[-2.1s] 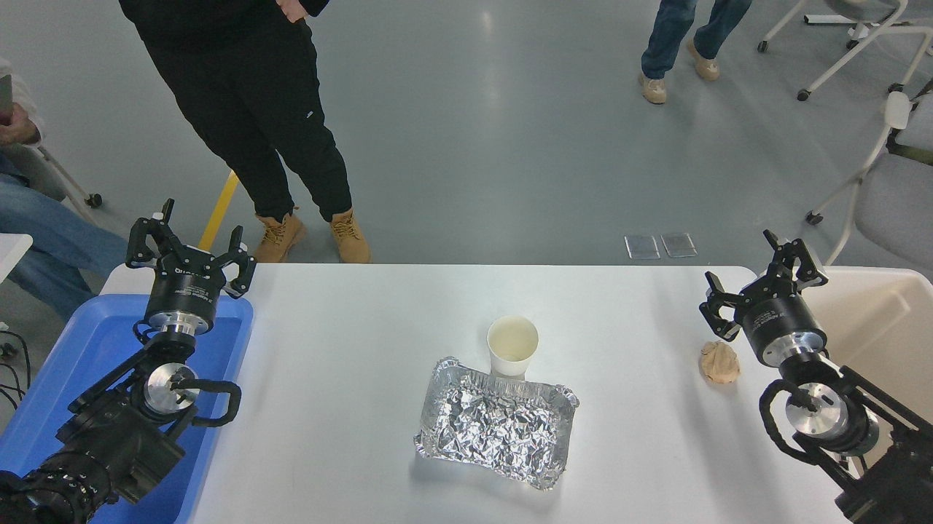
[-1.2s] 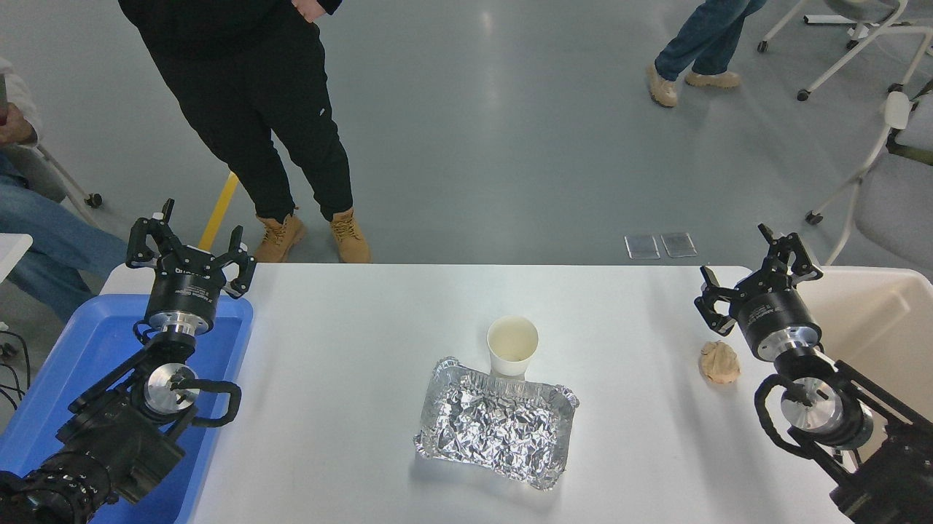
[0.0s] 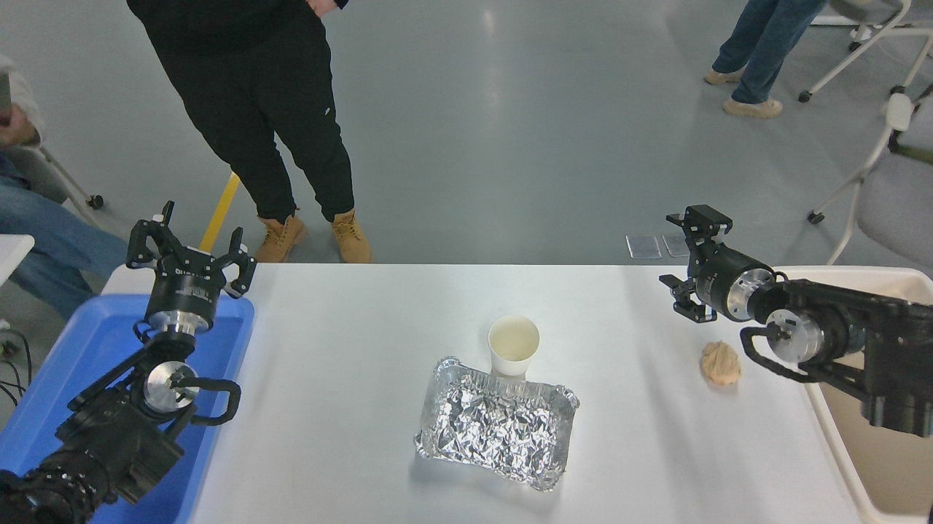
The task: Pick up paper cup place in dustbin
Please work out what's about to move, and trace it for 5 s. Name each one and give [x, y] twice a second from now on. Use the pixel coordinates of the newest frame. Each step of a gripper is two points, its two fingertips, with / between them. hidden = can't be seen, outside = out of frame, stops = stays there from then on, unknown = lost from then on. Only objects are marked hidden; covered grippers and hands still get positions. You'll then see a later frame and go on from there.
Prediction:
white paper cup: [512, 348] [512, 348] [512, 348] [512, 348] [512, 348] [512, 348] [512, 348] [512, 348] [512, 348] [514, 348] [503, 322]
robot's right gripper: [670, 221]/[659, 276] [659, 232]/[697, 268] [587, 240]/[639, 262] [549, 260]/[609, 274] [527, 299]/[585, 314] [539, 312]/[593, 329] [527, 329]/[579, 347] [525, 347]/[577, 364] [530, 342]/[578, 359] [533, 351]/[566, 363] [534, 356]/[534, 356]

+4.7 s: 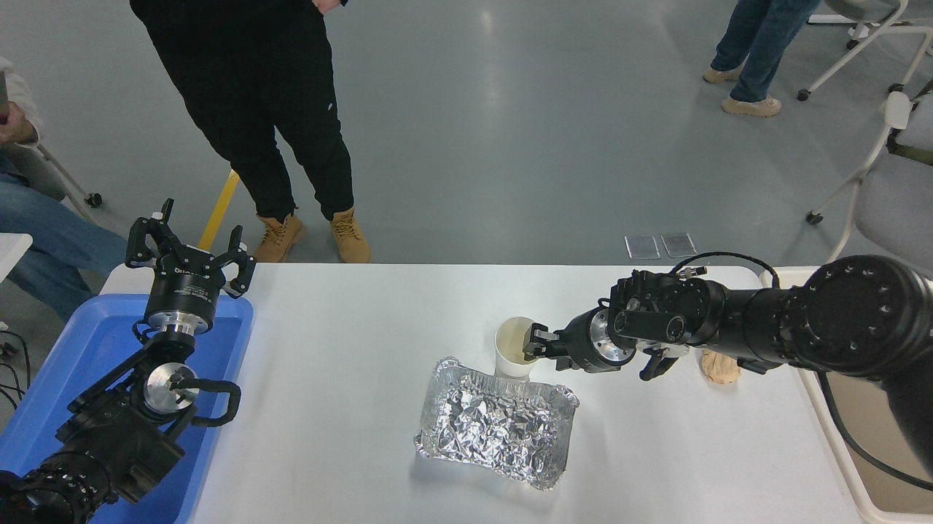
white paper cup: [516, 348] [494, 305] [463, 235] [477, 133] [612, 76] [797, 105] [842, 182] [871, 252] [880, 306] [885, 333] hidden
robot's right gripper: [542, 361]/[544, 362] [525, 336]/[525, 336] [479, 253]/[479, 253] [481, 135]/[481, 135] [622, 79]/[622, 79] [825, 133]/[825, 133] [875, 211]/[875, 211] [880, 280]/[880, 280] [889, 332]/[889, 332] [884, 350]/[912, 406] [858, 302]/[880, 355]

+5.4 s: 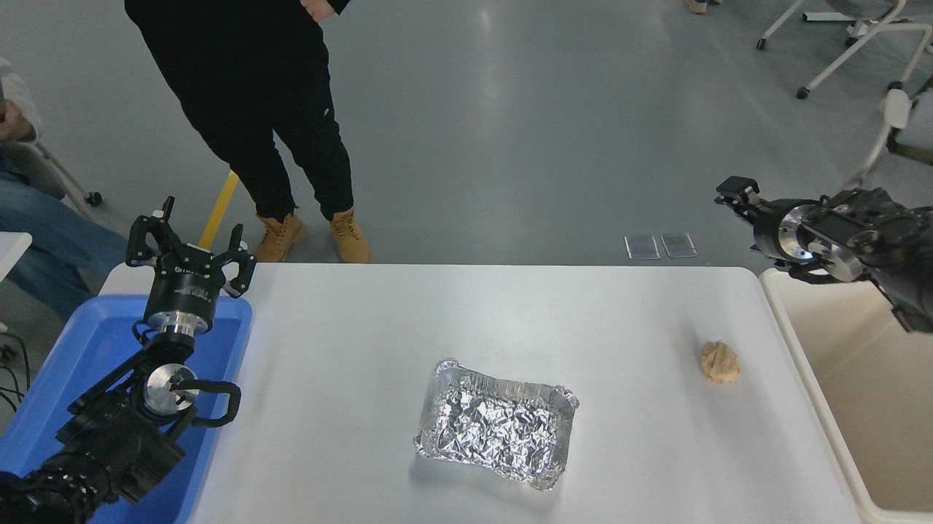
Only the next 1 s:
robot's right gripper: [729, 205]/[760, 250] [589, 233]/[643, 258] [557, 269]/[624, 281]

